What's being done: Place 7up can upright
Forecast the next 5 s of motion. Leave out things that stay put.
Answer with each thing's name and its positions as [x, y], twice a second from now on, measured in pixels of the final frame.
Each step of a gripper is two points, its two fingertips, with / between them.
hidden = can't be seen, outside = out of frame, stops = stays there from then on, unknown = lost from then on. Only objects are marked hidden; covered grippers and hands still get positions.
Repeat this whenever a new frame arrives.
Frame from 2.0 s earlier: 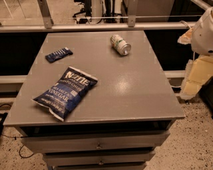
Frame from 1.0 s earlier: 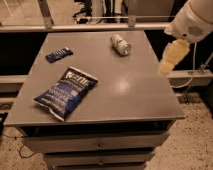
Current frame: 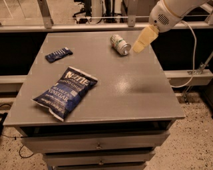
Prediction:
white and green 7up can: [120, 45] [120, 45] [120, 45] [120, 45] [120, 45] [120, 45] [120, 45] [120, 45] [120, 46] [124, 38] [126, 33]
robot gripper with yellow fingers: [132, 53]/[136, 47] [113, 43]/[125, 36] [101, 37]/[120, 31] [96, 39]/[123, 29] [95, 41]/[128, 30] [97, 46]/[129, 33] [99, 47]/[130, 35] [103, 47]/[127, 38] [108, 47]/[122, 41] [110, 38]/[124, 32] [113, 30]/[125, 26]

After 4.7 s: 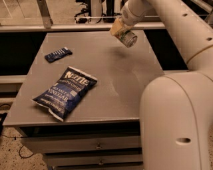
white and green 7up can: [125, 35] [127, 32] [129, 33] [131, 35] [130, 36] [128, 38] [133, 43] [137, 49] [137, 53] [138, 56] [140, 58]
robot gripper with yellow fingers: [111, 34]/[124, 29] [114, 28]/[125, 24] [118, 27]/[127, 23] [122, 29]/[130, 24] [121, 30]/[129, 24] [120, 32]/[129, 26] [125, 38]/[134, 31] [130, 44]/[138, 38] [131, 48]/[139, 42] [132, 52]/[140, 45] [135, 57]/[142, 44]

